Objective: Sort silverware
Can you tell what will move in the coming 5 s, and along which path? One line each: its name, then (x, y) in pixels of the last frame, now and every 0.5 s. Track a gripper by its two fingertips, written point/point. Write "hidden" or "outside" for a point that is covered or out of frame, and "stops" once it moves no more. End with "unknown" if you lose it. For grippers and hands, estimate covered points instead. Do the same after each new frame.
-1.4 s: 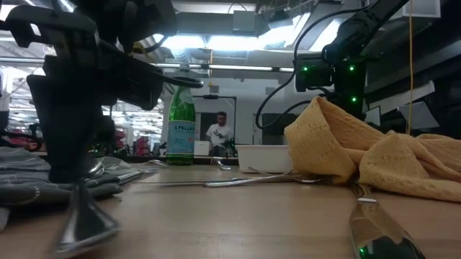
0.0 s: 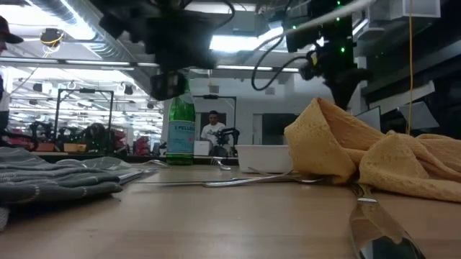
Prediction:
silver spoon: (306, 27) (309, 47) (311, 66) (317, 89) (333, 121) hidden hidden hidden hidden hidden hidden
robot's left gripper: (216, 65)/(216, 65) (241, 77)/(241, 77) (260, 81)/(260, 81) (297, 110)/(297, 110) (298, 129)/(298, 129) (292, 138)/(292, 138) (293, 140)/(293, 140) (291, 142)/(295, 138) (296, 124)/(299, 119) (275, 104)/(278, 100) (238, 84)/(241, 80)
robot's right gripper: (345, 109)/(344, 109) (352, 84)/(352, 84) (349, 69)/(350, 68) (346, 68)/(347, 67) (340, 67)/(341, 67) (318, 62)/(319, 62) (315, 61)/(316, 61) (315, 61)/(316, 61) (327, 61)/(328, 62) (352, 89)/(352, 90) (343, 118)/(343, 120)

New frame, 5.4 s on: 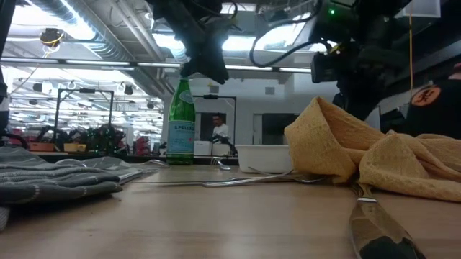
silver fork: (290, 175) (290, 175) (290, 175) (290, 175) (290, 175) (290, 175) (293, 173) (296, 162) (295, 148) (293, 139) (292, 137)
robot's left gripper: (223, 83)/(226, 80) (217, 80)/(219, 77) (212, 82)/(214, 79) (212, 82)/(215, 79) (212, 82)/(215, 79) (212, 82)/(215, 79) (212, 82)/(215, 79) (212, 82)/(215, 79) (212, 82)/(215, 79) (216, 77)/(218, 73) (214, 69)/(214, 64)
robot's right gripper: (349, 133)/(348, 134) (355, 155)/(354, 155) (357, 156)/(354, 158) (347, 150)/(342, 153) (340, 144)/(333, 145) (352, 152)/(343, 153) (356, 173)/(348, 171) (363, 162)/(361, 162) (352, 138)/(351, 138) (349, 136)/(349, 137) (347, 135)/(347, 135)

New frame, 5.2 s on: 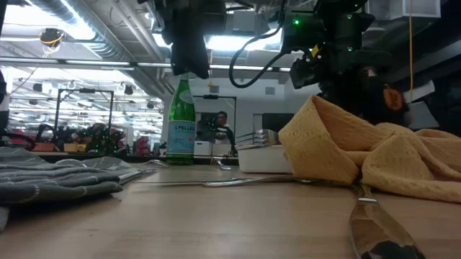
silver fork: (292, 137) (291, 137) (292, 134) (303, 129) (313, 103) (318, 102) (317, 122) hidden hidden hidden hidden
yellow towel: (370, 151) (370, 151) (370, 154) (374, 160) stops
robot's left gripper: (206, 78)/(207, 72) (262, 55)/(264, 47) (304, 92)/(309, 86) (289, 195)/(295, 193) (287, 200)/(292, 198) (303, 177)/(308, 174) (305, 172)/(311, 169) (304, 170)/(310, 167) (305, 169)/(311, 165) (316, 138)/(321, 132) (263, 109)/(267, 105)
robot's right gripper: (347, 135)/(347, 135) (344, 135)/(344, 136) (335, 135)/(335, 135) (340, 133)/(339, 133) (346, 94)/(345, 95) (352, 98)/(352, 98) (345, 114)/(345, 114) (359, 141)/(358, 141) (354, 153)/(353, 152) stops

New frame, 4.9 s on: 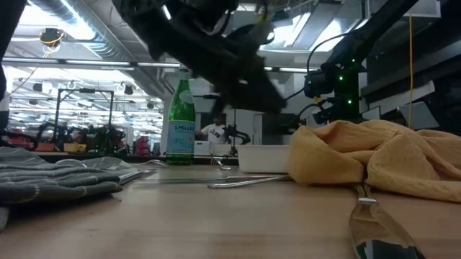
silver fork: (143, 165) (143, 165) (143, 165) (143, 165) (143, 165) (143, 159) (144, 154) (172, 128) (219, 87) (239, 71) (235, 72)
robot's left gripper: (280, 110)/(284, 106) (198, 118)/(201, 116) (152, 135)/(155, 135) (147, 152)/(147, 154) (148, 166)/(148, 168) (148, 168)/(148, 169) (154, 163)/(154, 163) (181, 127)/(181, 127) (239, 74)/(239, 74) (239, 62)/(239, 62) (233, 64)/(234, 64)
robot's right gripper: (352, 153)/(349, 151) (348, 154)/(347, 152) (345, 154)/(346, 153) (344, 154)/(346, 153) (344, 154)/(346, 153) (346, 154)/(348, 153) (362, 145)/(363, 145) (349, 133)/(351, 136) (314, 116)/(316, 121) (270, 82)/(271, 88) (244, 65)/(248, 69)

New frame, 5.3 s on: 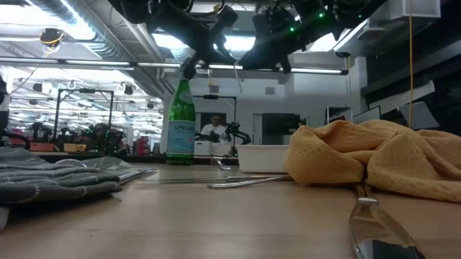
silver fork: (236, 72) (241, 69) (246, 65) (251, 66) (252, 67) (260, 77) hidden hidden hidden hidden hidden
robot's left gripper: (235, 62)/(235, 62) (240, 56)/(240, 56) (242, 51)/(242, 51) (244, 46)/(245, 46) (244, 48)/(244, 47) (241, 58)/(246, 52) (239, 69)/(246, 62) (233, 80)/(239, 74) (214, 100)/(221, 95) (159, 126)/(167, 125) (95, 142)/(104, 145)
robot's right gripper: (241, 60)/(245, 65) (241, 58)/(245, 62) (240, 57)/(245, 61) (241, 58)/(244, 60) (241, 58)/(242, 59) (248, 72)/(249, 73) (305, 111)/(305, 111) (341, 147)/(341, 147) (342, 157)/(341, 156) (338, 155)/(336, 153) (338, 155)/(337, 153)

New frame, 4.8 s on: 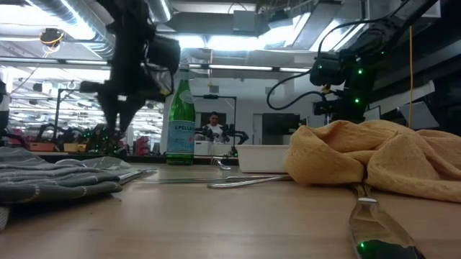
silver table knife: hidden hidden hidden hidden hidden hidden hidden hidden (114, 149) (146, 133) (186, 105)
robot's left gripper: (113, 131)/(121, 134) (83, 153)/(93, 156) (87, 158)/(97, 160) (92, 159)/(102, 160) (89, 159)/(99, 161) (82, 169)/(88, 170) (87, 168)/(89, 169) (102, 156)/(104, 156) (112, 153)/(114, 152) (149, 141)/(151, 140) (198, 106)/(200, 103)
robot's right gripper: (338, 155)/(337, 153) (338, 155)/(337, 153) (337, 155)/(337, 153) (337, 155)/(337, 153) (337, 155)/(337, 153) (337, 155)/(337, 153) (337, 155)/(337, 153) (337, 155)/(337, 153) (334, 155)/(335, 154) (329, 151)/(330, 151) (302, 123)/(304, 125)

